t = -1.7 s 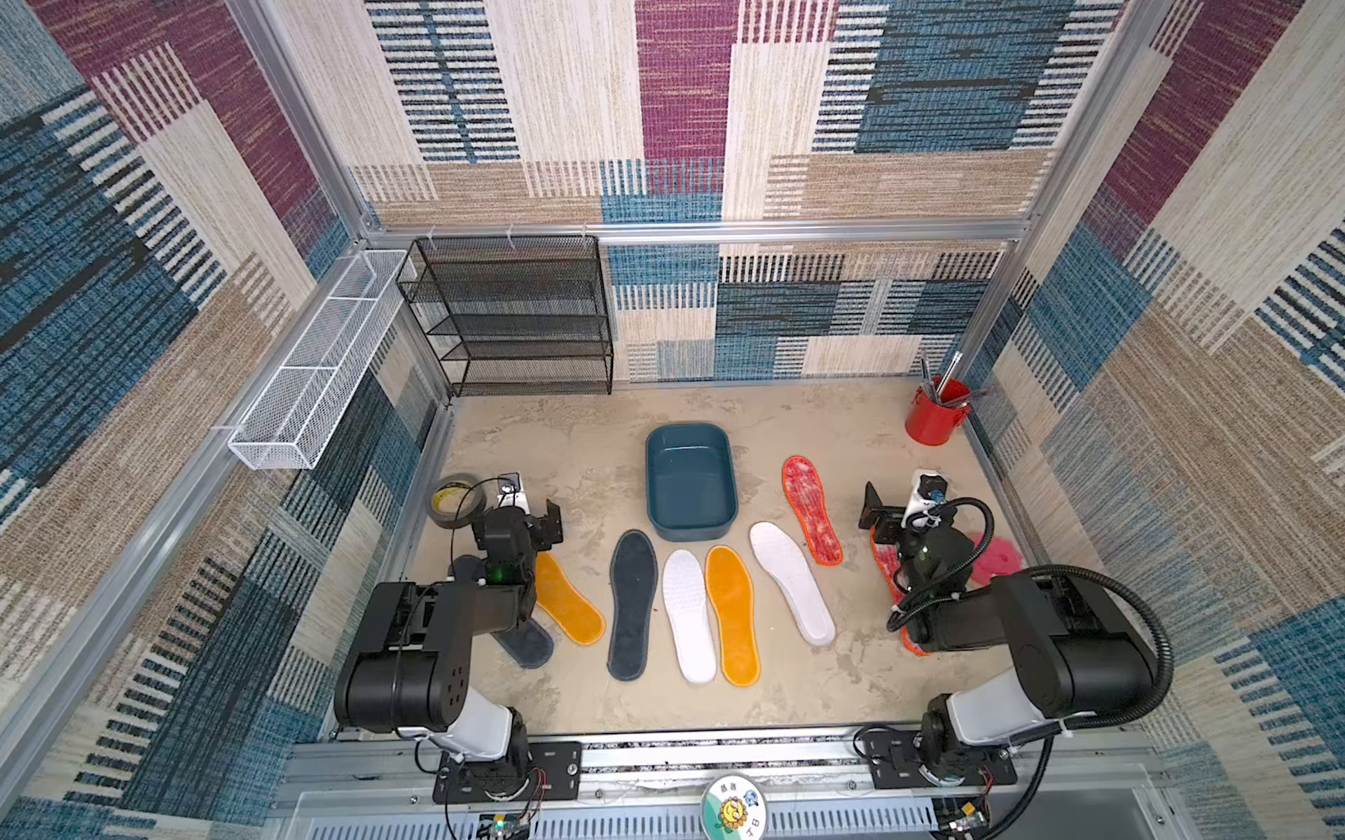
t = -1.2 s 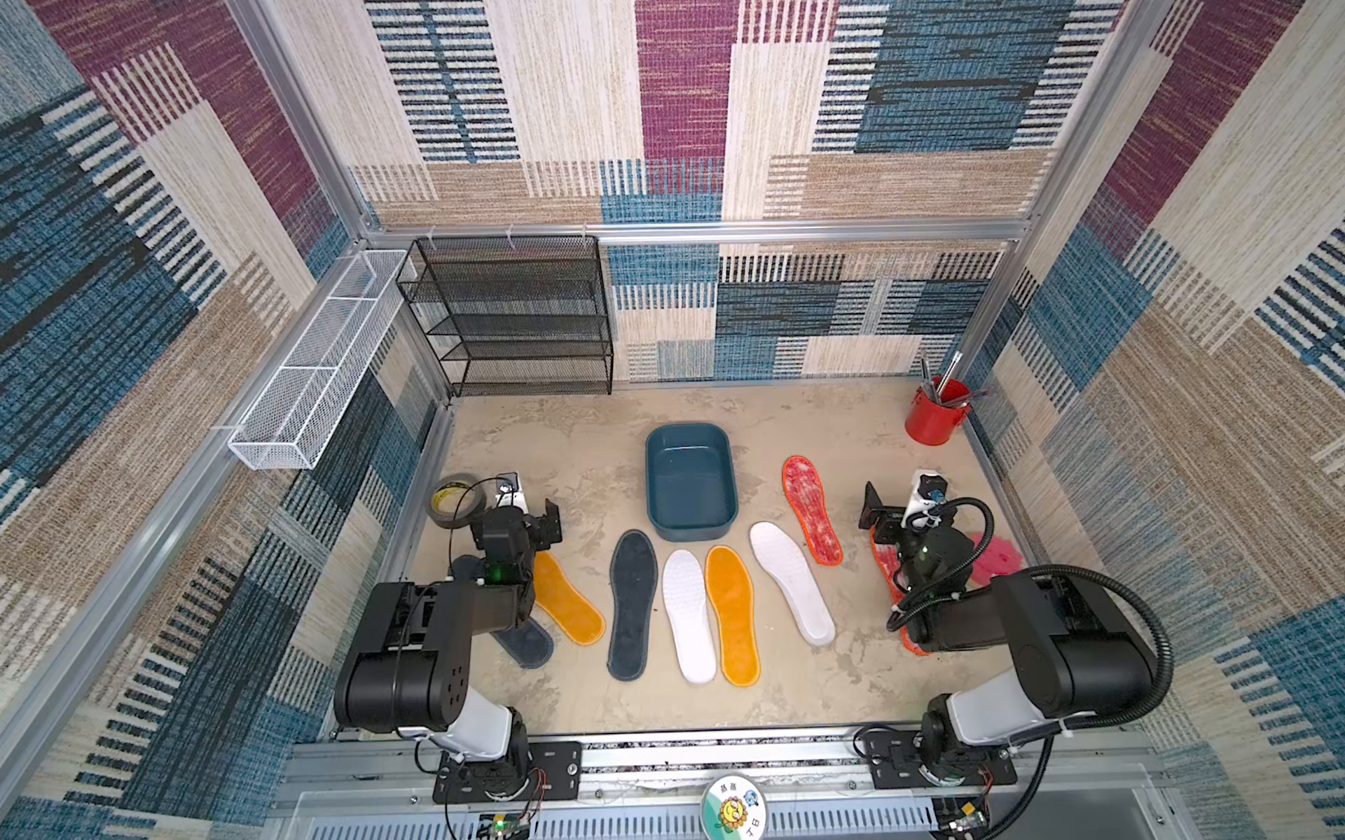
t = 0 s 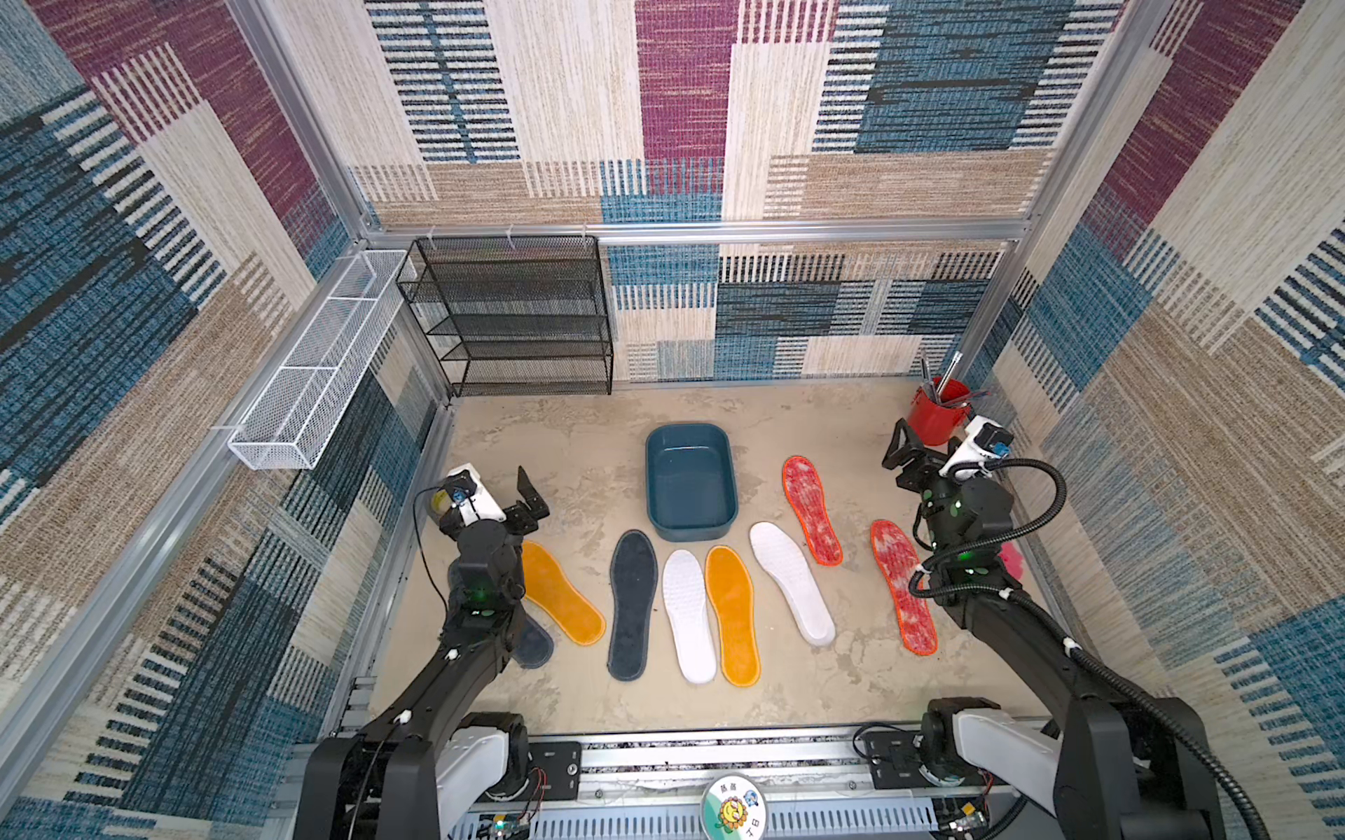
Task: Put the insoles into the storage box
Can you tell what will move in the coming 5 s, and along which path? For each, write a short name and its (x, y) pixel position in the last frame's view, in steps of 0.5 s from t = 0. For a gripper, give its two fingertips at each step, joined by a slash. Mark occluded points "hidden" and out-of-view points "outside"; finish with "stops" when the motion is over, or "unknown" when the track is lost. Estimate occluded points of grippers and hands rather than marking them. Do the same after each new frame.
white insole: (689, 615) (689, 615) (689, 615) (689, 615) (690, 615) (692, 615) (687, 601) (666, 565) (669, 538) (687, 512) (696, 508)
robot's left gripper: (464, 492)/(520, 470) (512, 489)/(559, 471) (605, 589)/(640, 576) (653, 632)/(686, 621) (663, 633)/(685, 625) (676, 629)/(684, 626) (680, 620)/(681, 619) (652, 581)/(654, 580) (656, 551)/(658, 551) (673, 525)/(674, 525) (680, 523)/(681, 523)
robot's right gripper: (902, 421)/(951, 439) (823, 438)/(873, 447) (807, 455)/(858, 460) (789, 481)/(840, 481) (793, 484)/(844, 485) (795, 486)/(846, 486) (786, 490)/(836, 488) (763, 510)/(800, 493) (745, 534)/(762, 513) (716, 510)/(729, 502) (711, 505)/(720, 502)

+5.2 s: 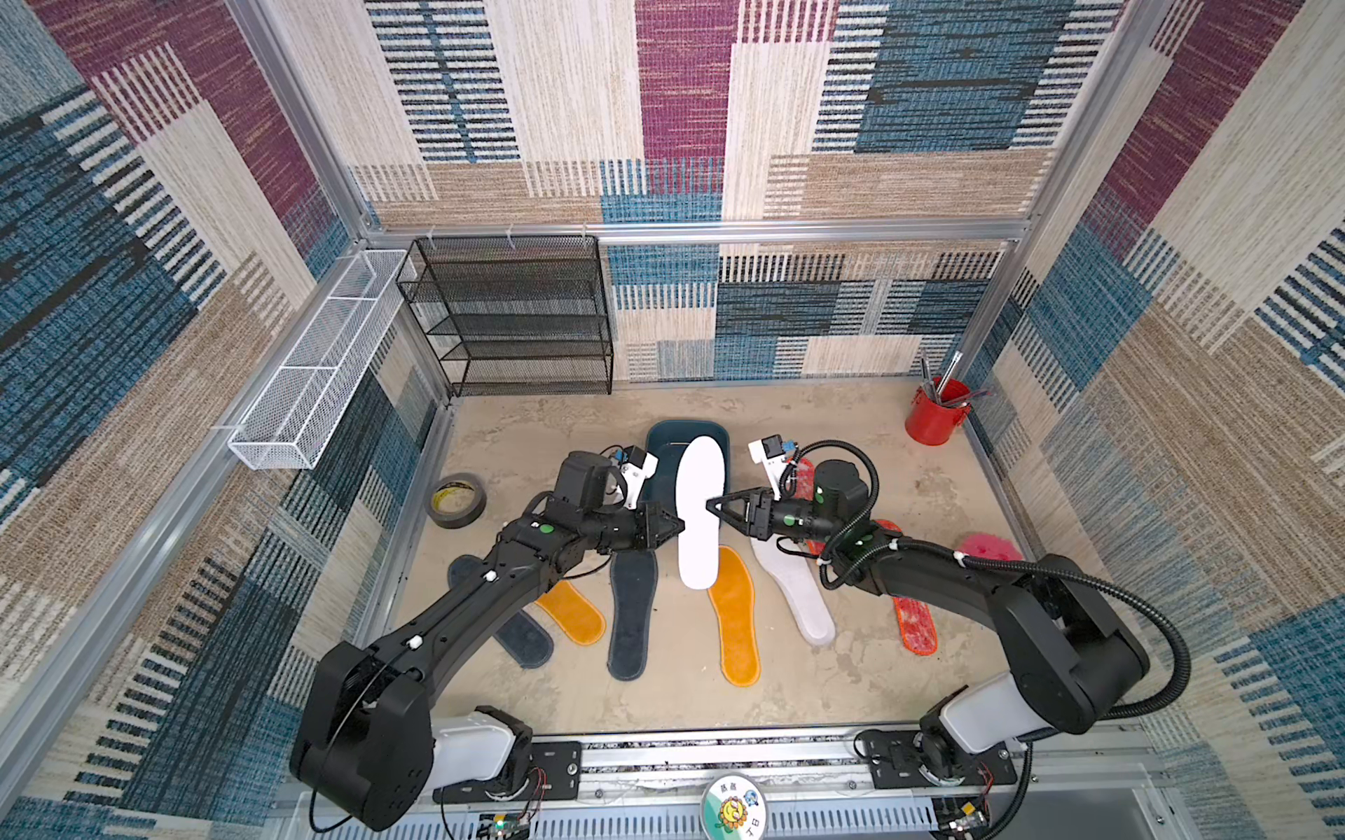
white insole: (700, 510) (696, 504) (685, 443) (684, 445) (674, 456) (669, 467) (672, 474) stops
robot's left gripper: (683, 525)/(684, 525) (671, 522)/(681, 521) (584, 516)/(631, 508) (533, 526)/(588, 515) stops
robot's right gripper: (707, 505)/(712, 503) (701, 500)/(702, 499) (690, 442)/(691, 442) (689, 434)/(690, 435) (679, 451)/(680, 451) (673, 469)/(674, 469) (660, 454)/(691, 465) (663, 442)/(698, 454) (648, 458)/(685, 464) (645, 465)/(682, 471) (651, 409)/(689, 412)

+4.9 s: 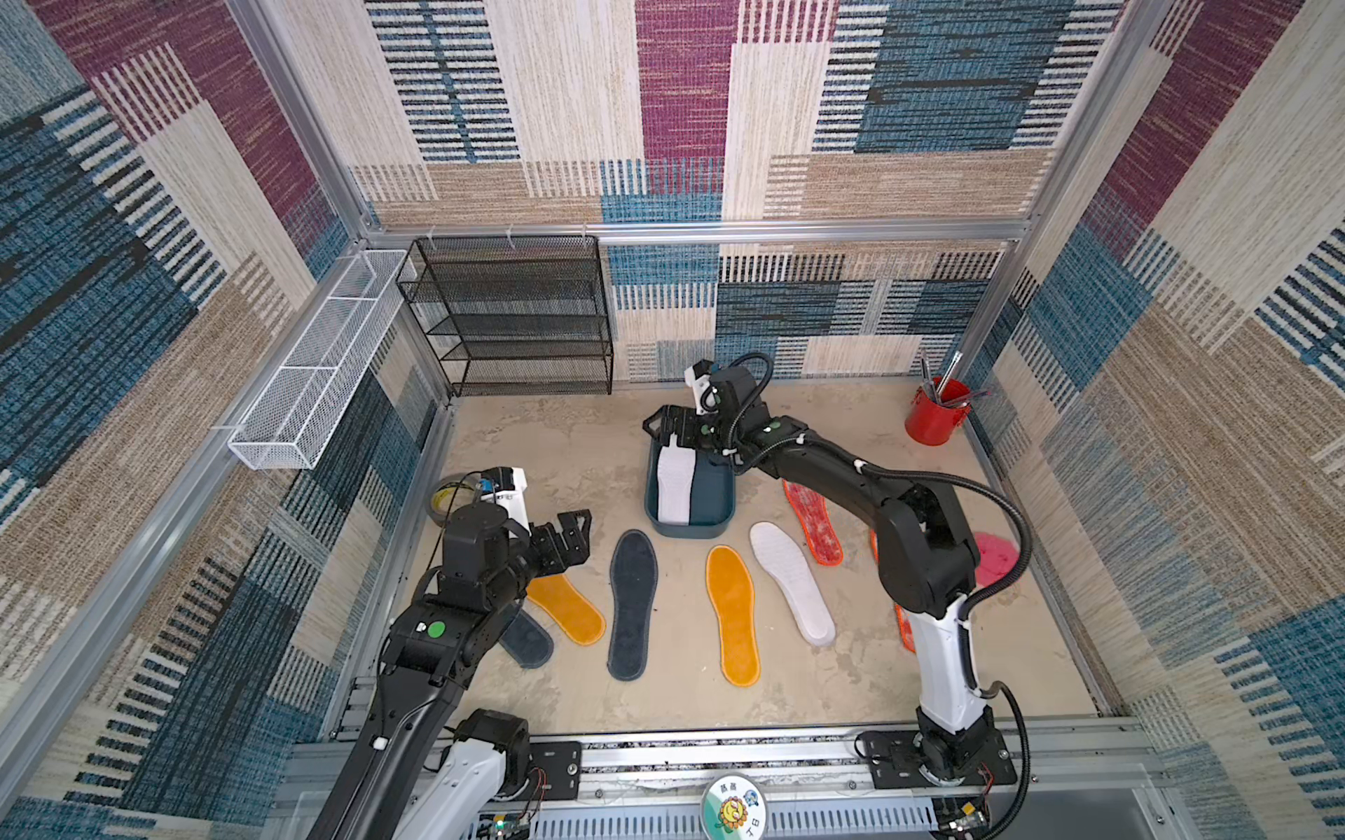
white insole: (792, 582) (792, 582) (792, 582) (792, 582) (793, 582) (796, 582) (798, 574) (760, 533) (708, 517) (696, 514) (691, 510)
robot's left gripper: (535, 526)/(588, 514) (599, 549)/(633, 530) (698, 577)/(729, 562) (758, 588)/(780, 574) (771, 588)/(790, 576) (777, 590)/(793, 579) (784, 585)/(786, 584) (770, 540)/(772, 540) (696, 518)/(698, 517) (685, 518)/(686, 517) (681, 515)/(683, 514)
robot's right gripper: (644, 425)/(682, 430) (736, 443)/(778, 449) (792, 472)/(834, 482) (808, 493)/(850, 503) (812, 499)/(854, 509) (816, 498)/(858, 509) (819, 500)/(861, 510) (830, 470)/(866, 478) (774, 497)/(788, 495) (735, 502)/(746, 502) (712, 507)/(720, 508)

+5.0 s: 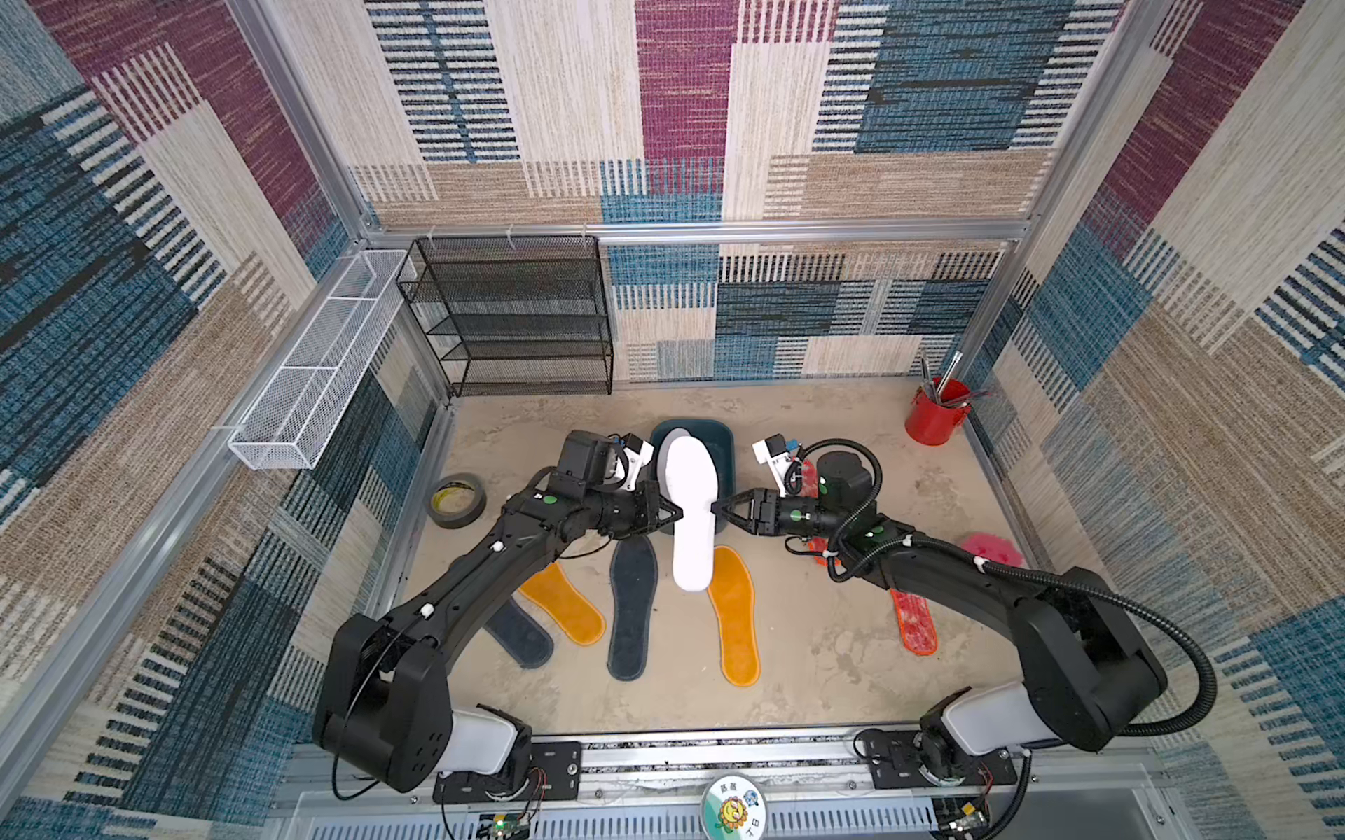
white insole: (691, 510) (690, 506) (696, 465) (701, 439) (710, 442) (711, 454) (705, 461) (702, 457) (705, 459) stops
robot's left gripper: (681, 515)/(683, 514) (681, 513)/(682, 512) (660, 509)/(685, 498) (572, 507)/(608, 484) (554, 515)/(592, 489) stops
robot's right gripper: (712, 507)/(720, 508) (706, 507)/(708, 508) (702, 475)/(702, 475) (712, 437)/(713, 438) (721, 440)/(722, 440) (721, 455)/(722, 455) (720, 464)/(721, 464) (716, 459)/(717, 459) (718, 457)/(719, 457) (710, 460)/(725, 464) (693, 435)/(734, 444)

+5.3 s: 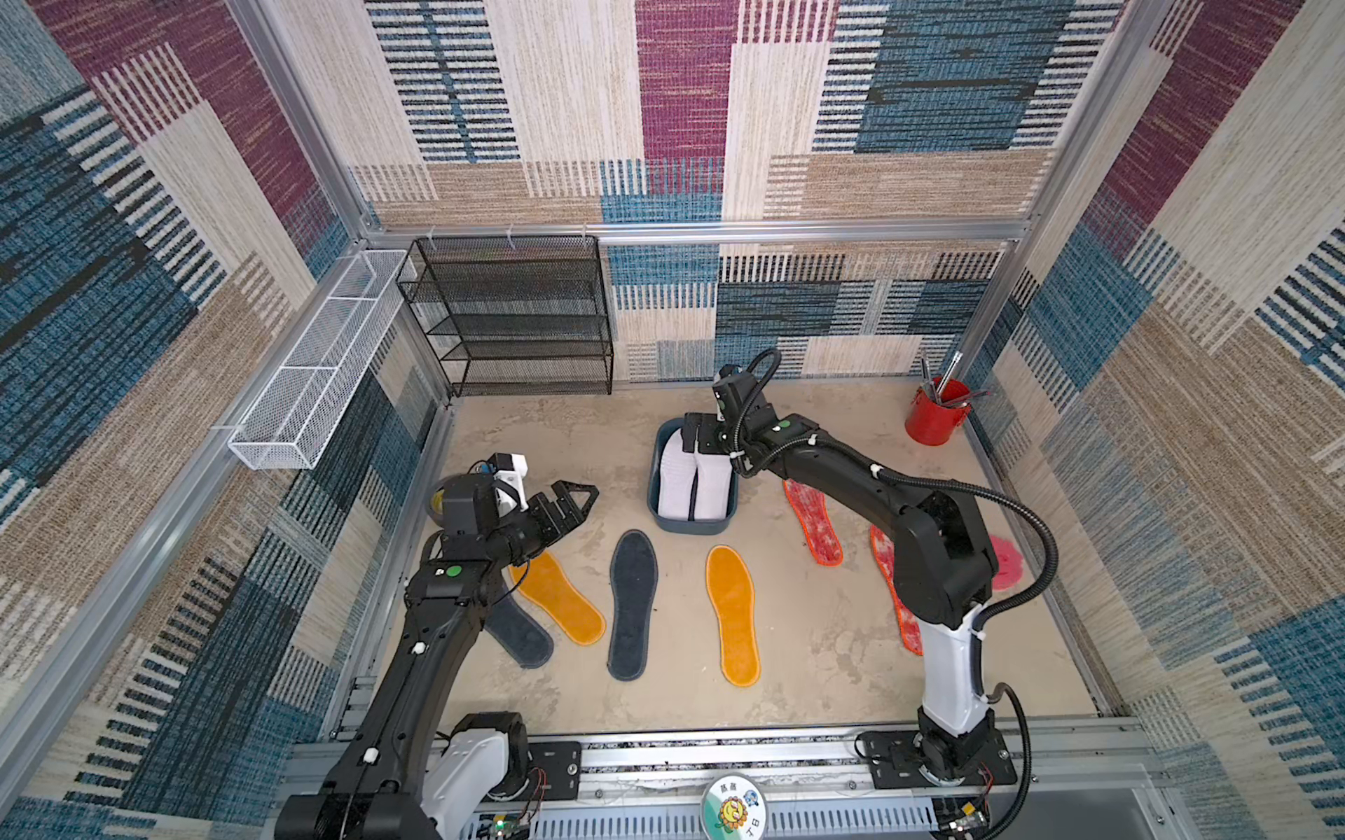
orange insole: (555, 590) (555, 590) (555, 590) (555, 590) (555, 590) (555, 590) (555, 590) (555, 590) (568, 570) (573, 567) (584, 540)
robot's left gripper: (562, 516)/(595, 490) (562, 517)/(595, 491) (563, 517)/(595, 491) (562, 517)/(595, 491) (549, 524)/(582, 495) (537, 601)/(564, 564) (536, 617)/(557, 585) (536, 608)/(555, 582) (550, 581)/(555, 574) (556, 576)/(556, 575) (561, 561)/(562, 560)
robot's right gripper: (684, 429)/(730, 431) (670, 449)/(714, 446) (671, 466)/(714, 463) (670, 428)/(716, 426) (712, 428)/(761, 425) (724, 457)/(770, 454) (725, 463)/(770, 458) (727, 461)/(771, 457) (731, 456)/(776, 452) (734, 455)/(779, 452) (725, 465)/(767, 460)

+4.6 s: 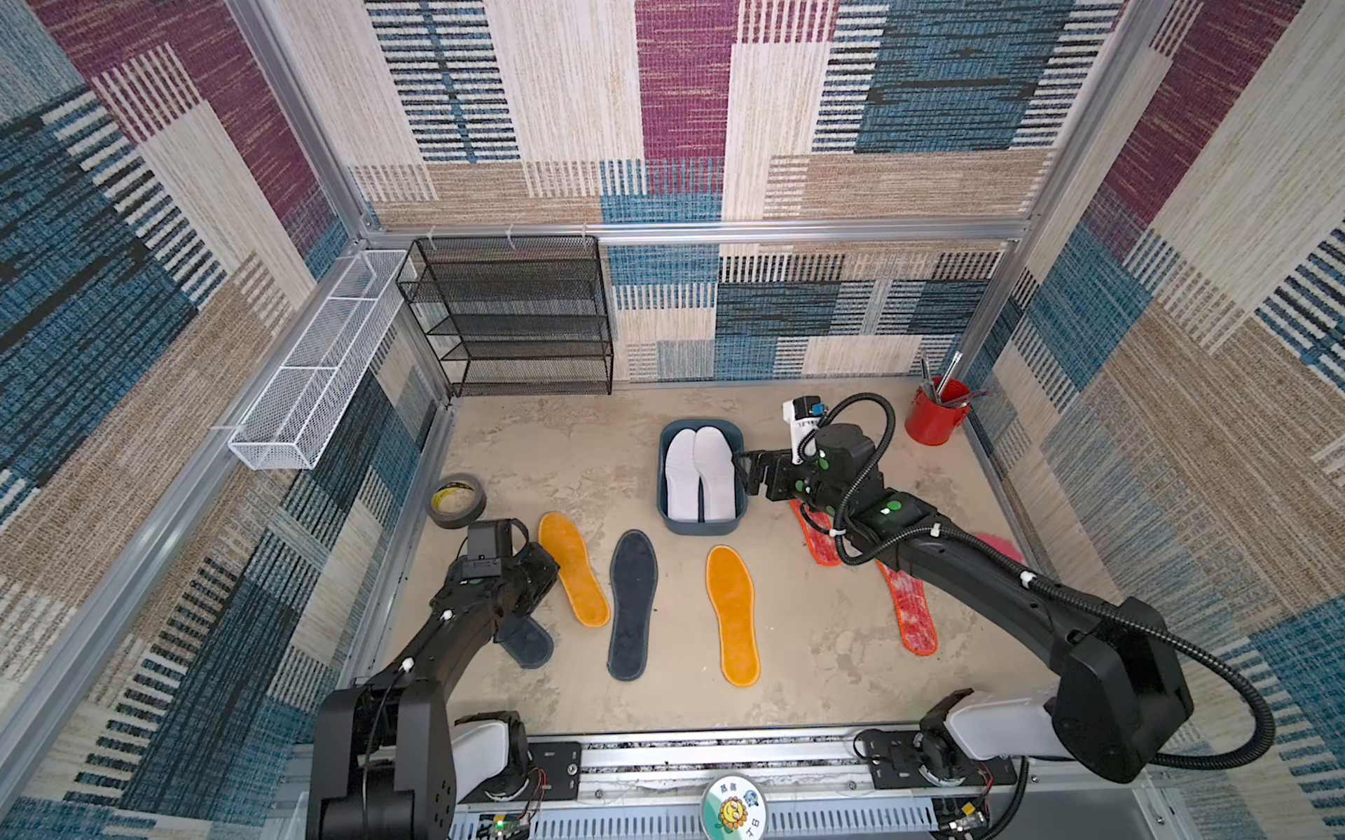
orange insole: (574, 567) (586, 534) (599, 500) (625, 484) (655, 471) (672, 476) (659, 485) (645, 483) stops
robot's left gripper: (555, 570)/(555, 569) (564, 554)/(565, 553) (578, 501)/(579, 501) (616, 466)/(617, 465) (649, 460)/(650, 460) (653, 457)/(653, 457) (648, 457)/(648, 457) (595, 434)/(627, 424) (607, 470)/(635, 467) (629, 476)/(633, 476) (635, 466)/(636, 466)
robot's right gripper: (734, 457)/(779, 454) (721, 468)/(761, 462) (712, 476)/(743, 471) (714, 489)/(735, 487) (707, 488)/(717, 487) (697, 479)/(702, 480) (702, 472)/(714, 474) (716, 487)/(735, 488) (730, 488)/(750, 485) stops

